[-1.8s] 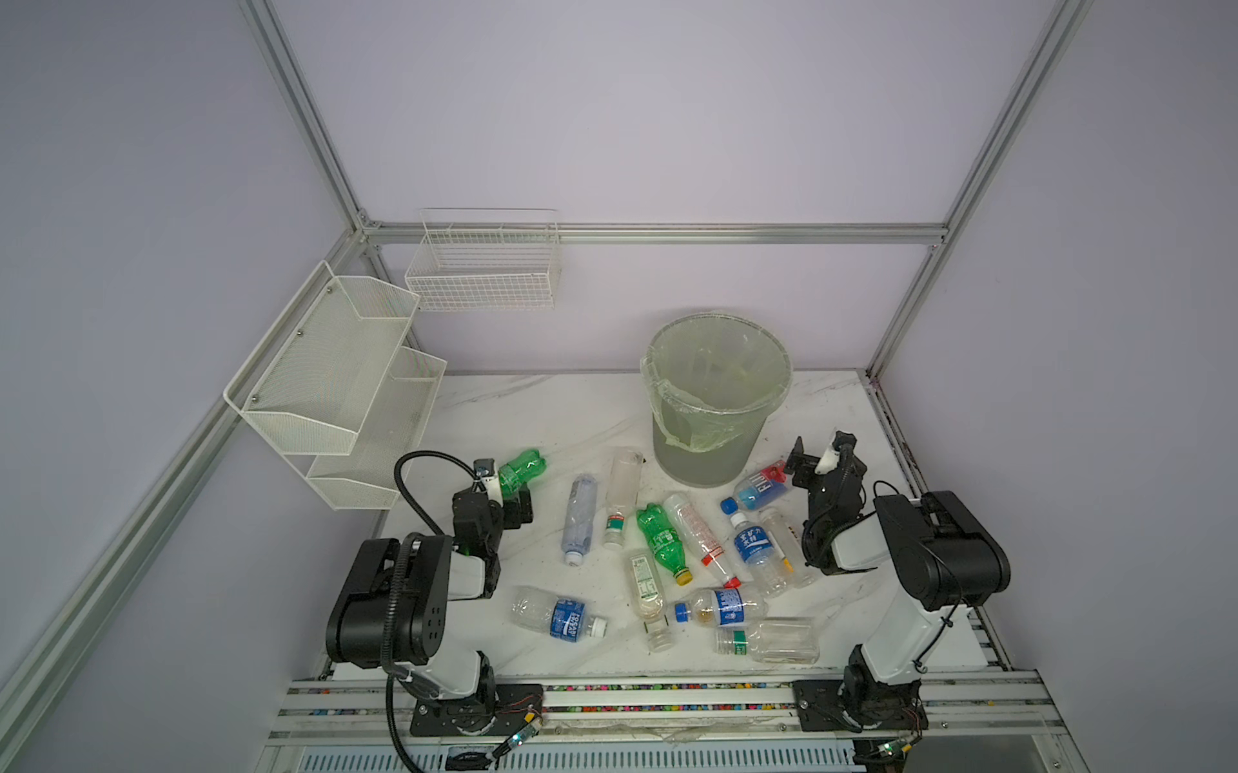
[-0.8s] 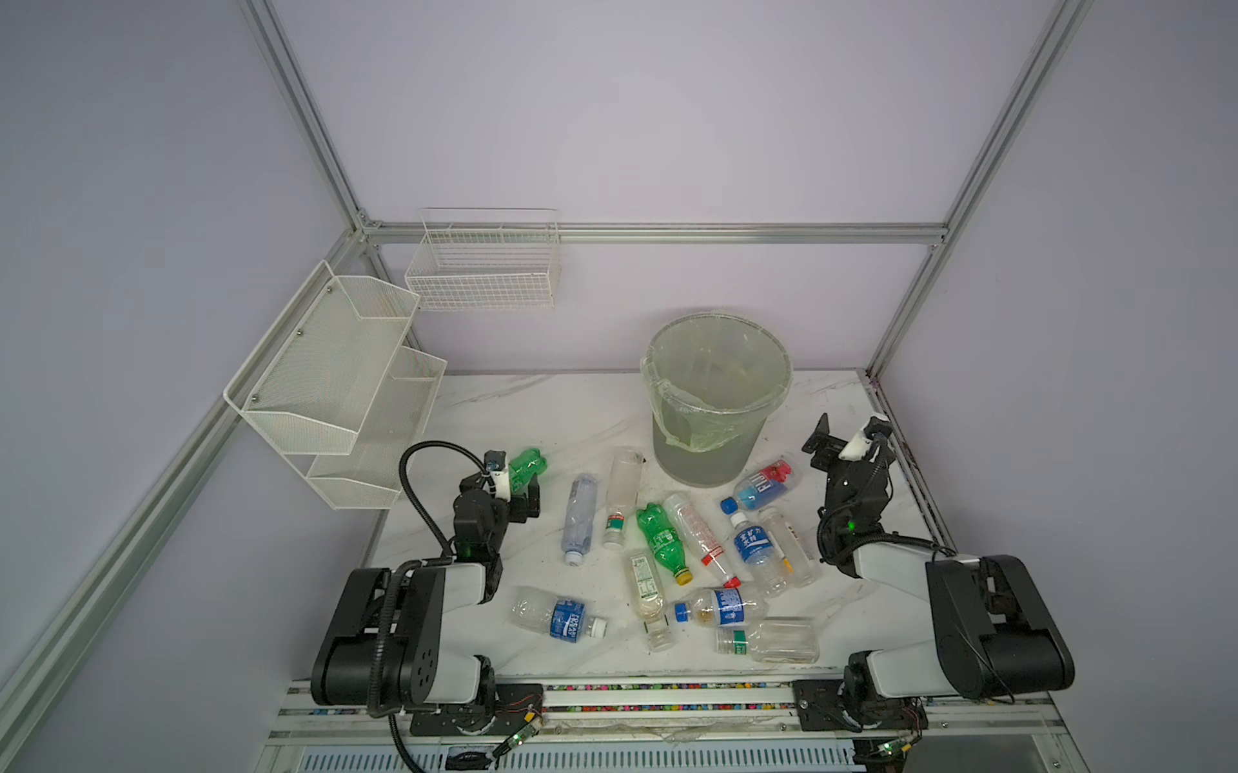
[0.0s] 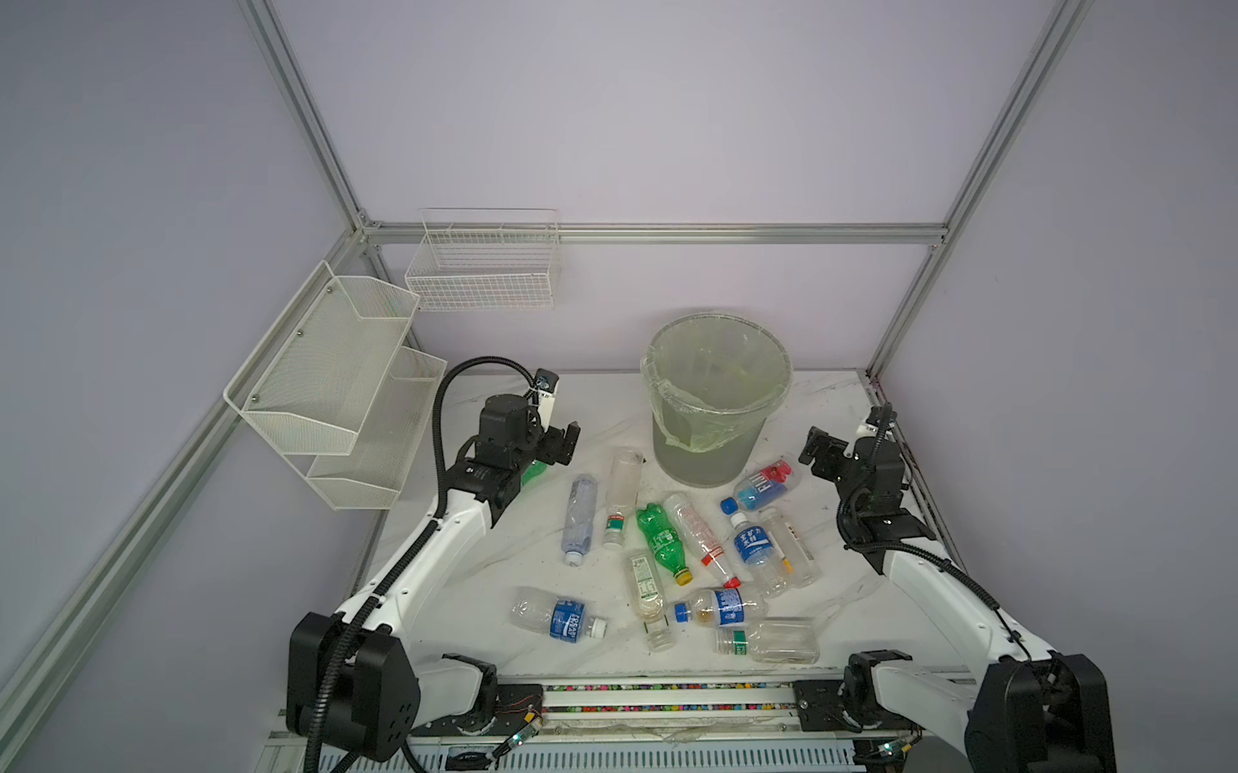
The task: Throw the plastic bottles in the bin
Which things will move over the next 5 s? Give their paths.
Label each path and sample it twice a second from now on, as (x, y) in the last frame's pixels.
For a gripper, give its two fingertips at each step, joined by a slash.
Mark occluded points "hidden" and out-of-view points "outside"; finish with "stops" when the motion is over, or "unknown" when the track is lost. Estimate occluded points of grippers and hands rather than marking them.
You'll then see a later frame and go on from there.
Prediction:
green bottle with yellow cap: (516, 473) (514, 475) (512, 476) (511, 478) (512, 478) (512, 479) (520, 462) (534, 438) (547, 422) (568, 408) (639, 358)
robot's left gripper: (527, 406)/(575, 425) (534, 450)/(570, 479) (522, 441)/(557, 470) (501, 458)/(538, 481) (498, 472)/(534, 491) (503, 477)/(528, 488) (512, 464)/(535, 469) (526, 429)/(549, 430) (548, 423)/(566, 424) (565, 407)/(581, 413) (639, 366)/(658, 373)
robot's right gripper: (811, 429)/(859, 446) (805, 446)/(852, 462) (799, 450)/(845, 465) (797, 452)/(842, 468) (802, 448)/(848, 464) (806, 454)/(851, 470) (801, 457)/(845, 475) (802, 459)/(844, 479) (800, 467)/(841, 488) stops

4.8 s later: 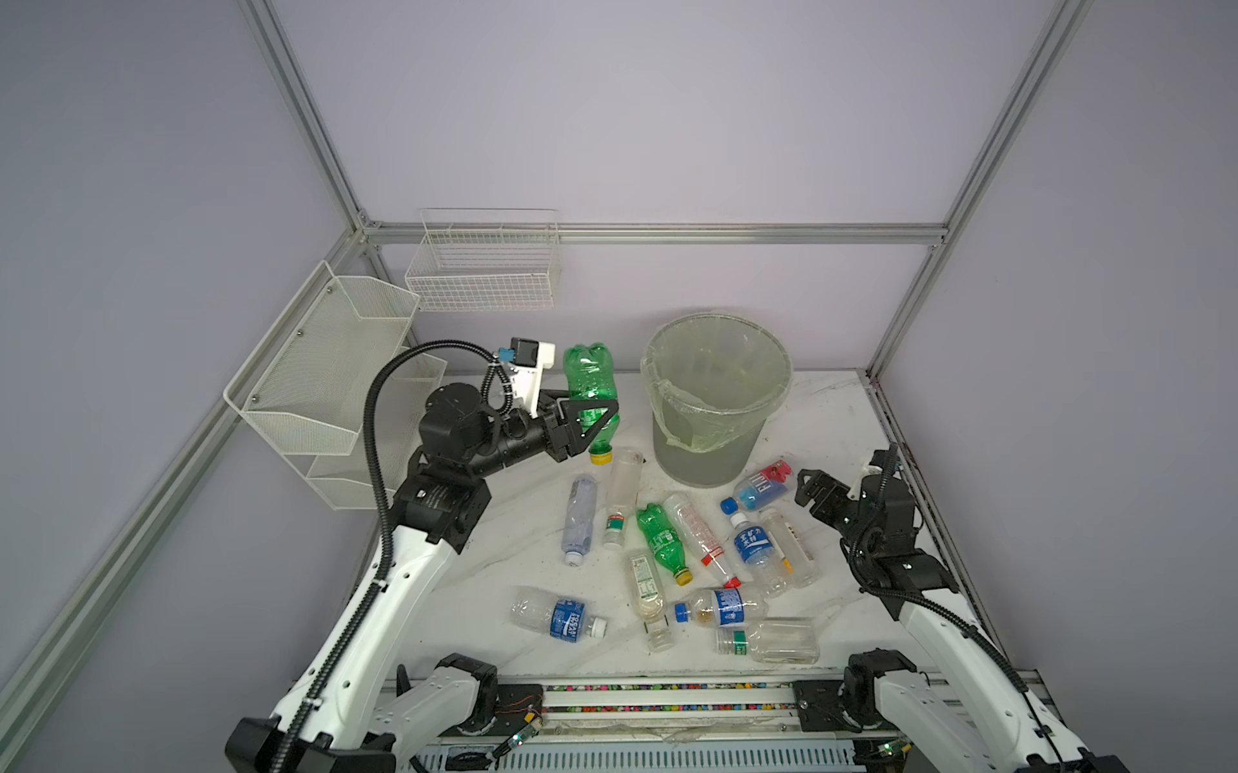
green bottle with yellow cap: (594, 400) (706, 294) hidden hidden hidden hidden hidden hidden hidden hidden hidden
robot's left gripper: (599, 395)/(615, 404) (700, 293)/(743, 305) (673, 280)/(723, 292) (615, 299)/(671, 317) (531, 373)/(586, 379) (507, 441)/(558, 441) (502, 439)/(546, 429) stops
robot's right gripper: (801, 472)/(841, 495) (799, 473)/(840, 495) (799, 473)/(839, 495) (796, 475)/(835, 497) (799, 472)/(838, 497) (808, 474)/(846, 504) (798, 491)/(838, 520) (783, 492)/(822, 521) (780, 475)/(813, 507) (768, 466)/(797, 499) (760, 465)/(789, 499)

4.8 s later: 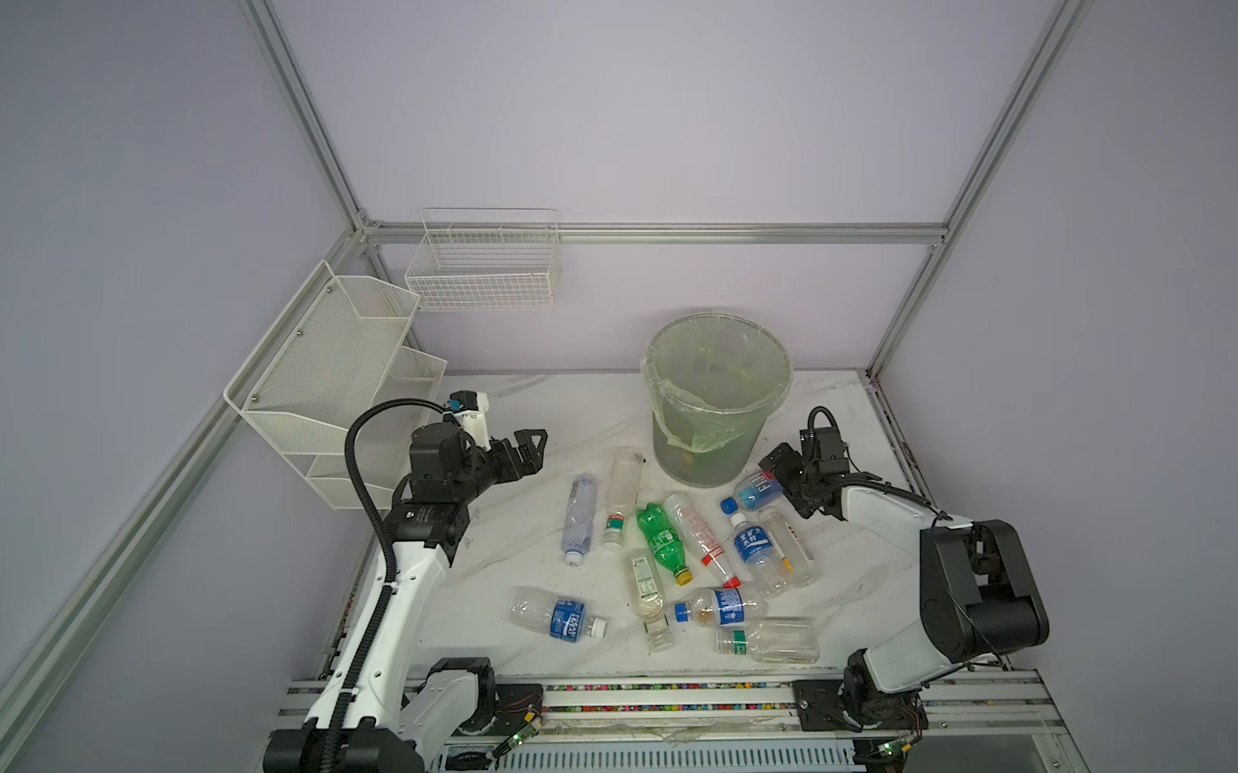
blue-capped bottle with red and blue label: (758, 489) (762, 490) (766, 484) (782, 476) (813, 482) (843, 489) (855, 487) (849, 490) (841, 474) (750, 368) hidden
robot's right gripper: (763, 459)/(792, 493) (759, 469)/(783, 498) (762, 466)/(782, 491) (778, 443)/(796, 470) (815, 446)/(836, 474) (842, 460)/(869, 486) (844, 459)/(873, 479) (836, 468)/(861, 478) (831, 462)/(854, 471) (756, 306)/(792, 322) (788, 311)/(833, 332)

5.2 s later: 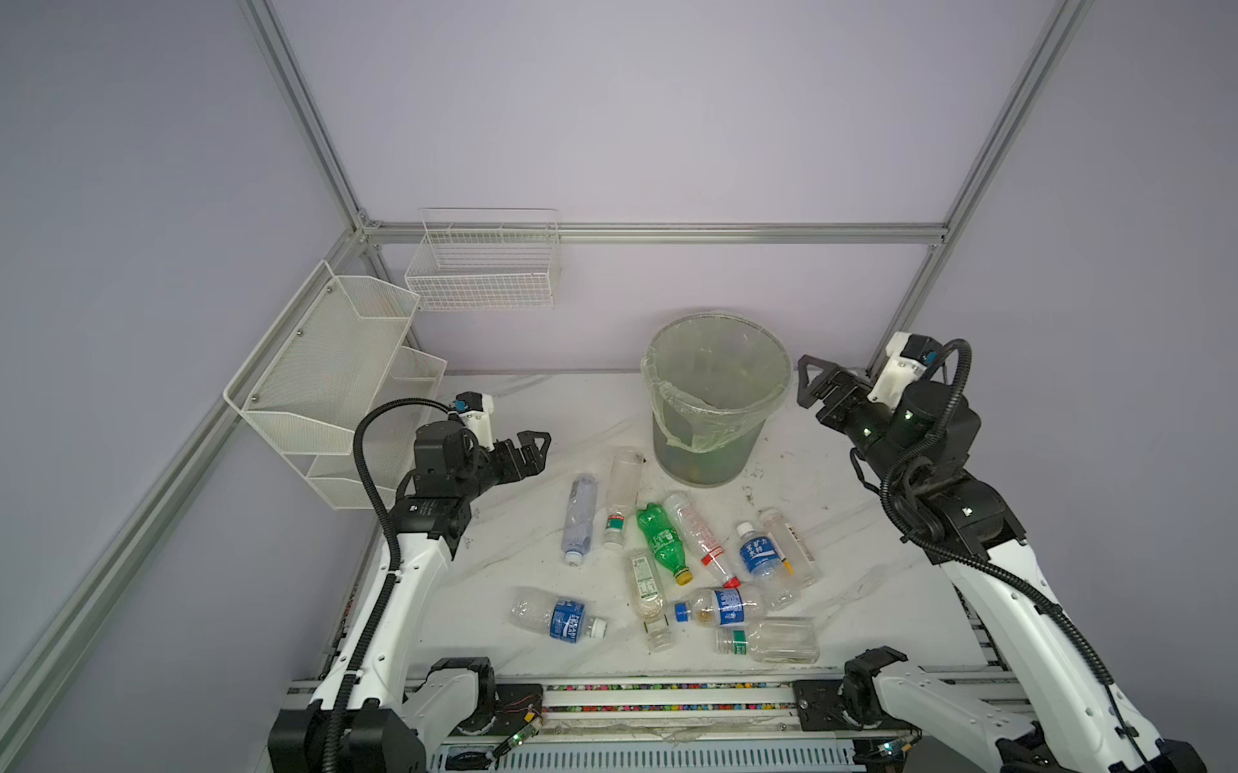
robot's left gripper: (507, 445)/(548, 437) (469, 457)/(516, 437) (459, 498)/(502, 467) (467, 522)/(510, 489) (480, 550)/(522, 512) (489, 587)/(528, 541) (505, 595)/(543, 548) (533, 617)/(576, 575) (529, 635)/(568, 591) (528, 634)/(565, 593) (520, 641)/(552, 605)
robot's right gripper: (799, 360)/(842, 381) (806, 421)/(848, 444) (797, 446)/(840, 469) (789, 465)/(833, 488) (783, 469)/(828, 490) stops

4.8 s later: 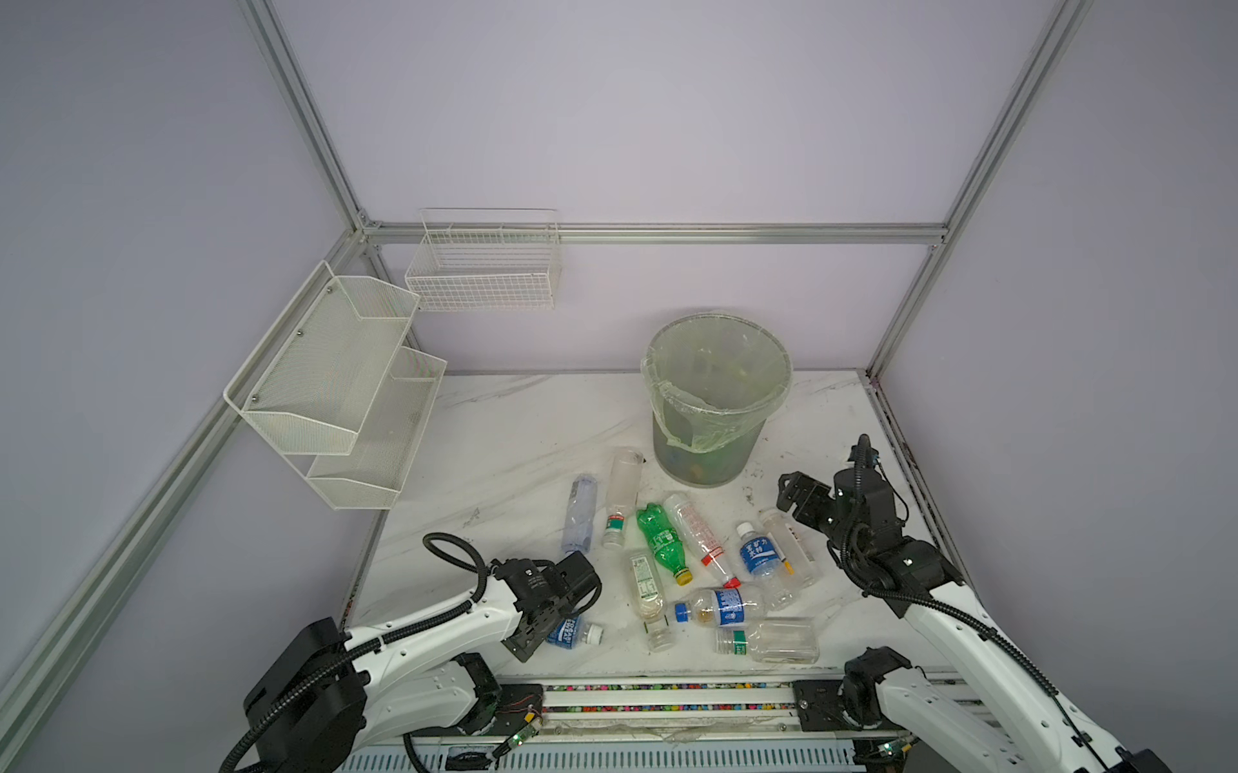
white-capped bottle with blue label: (553, 626) (547, 632) (543, 622) (539, 613) (547, 579) (559, 539) (579, 488) (605, 428) (627, 436) (624, 546) (606, 679)
robot's left gripper: (522, 639)/(557, 602) (525, 632)/(547, 606) (514, 626)/(539, 604) (513, 596)/(541, 580) (525, 551)/(558, 545) (542, 504)/(575, 504) (559, 451)/(593, 453) (594, 390)/(627, 396) (615, 375)/(648, 379) (679, 278)/(733, 284) (545, 376)/(602, 368)

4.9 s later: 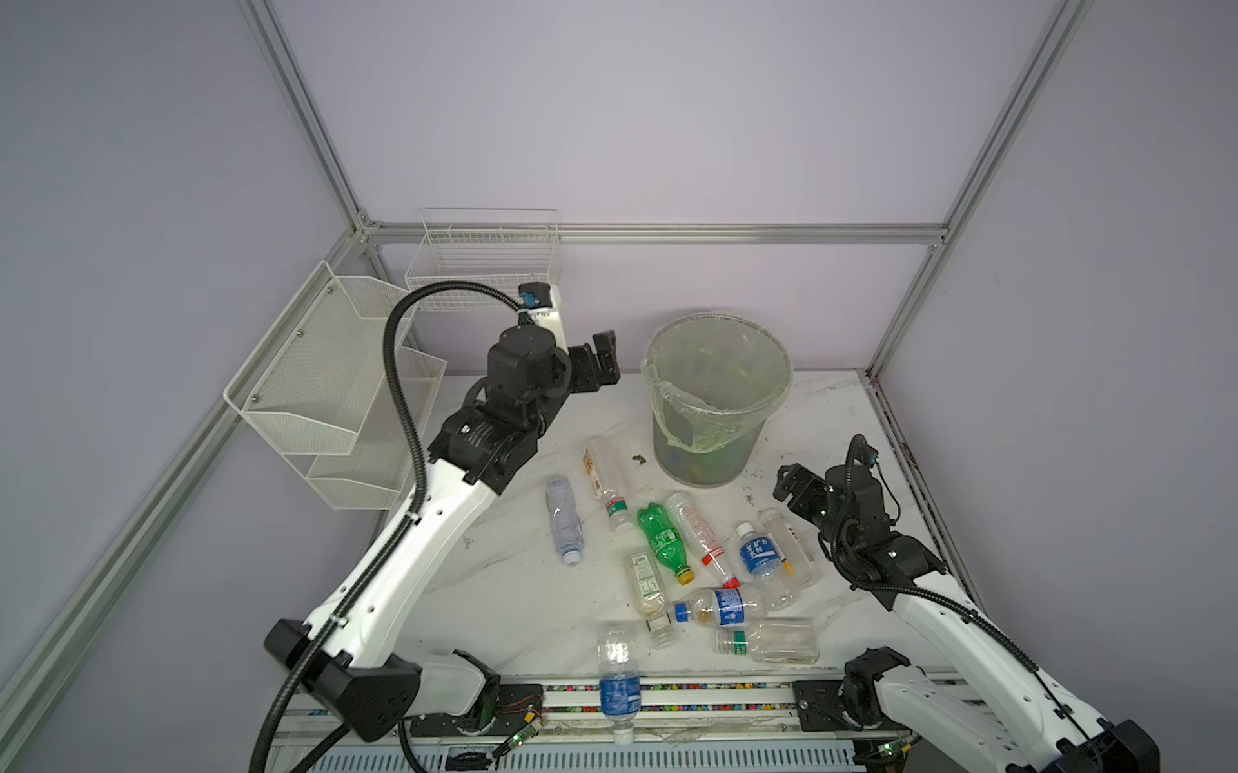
white-capped bottle with blue label: (619, 680) (555, 676) (566, 669) (571, 667) (571, 667) (571, 667) (570, 670) (571, 662) (566, 625) (546, 575) (555, 517)
slim pale blue bottle: (563, 518) (553, 526) (575, 513) (598, 504) (607, 499) stops
robot's left gripper: (558, 341)/(616, 336) (533, 471)/(586, 460) (518, 499)/(571, 481) (501, 570)/(550, 536) (522, 624)/(569, 584) (534, 659)/(585, 624) (536, 680)/(576, 652) (544, 661)/(571, 644) (543, 611)/(572, 597) (514, 556)/(545, 543) (532, 494)/(564, 491)
robot's right gripper: (781, 469)/(822, 493) (772, 474)/(813, 497) (768, 479)/(811, 500) (767, 480)/(810, 500) (767, 485)/(809, 505) (765, 489)/(807, 509) (765, 490)/(808, 510) (768, 486)/(810, 506) (762, 497)/(802, 517) (761, 485)/(800, 505) (771, 488)/(812, 509)

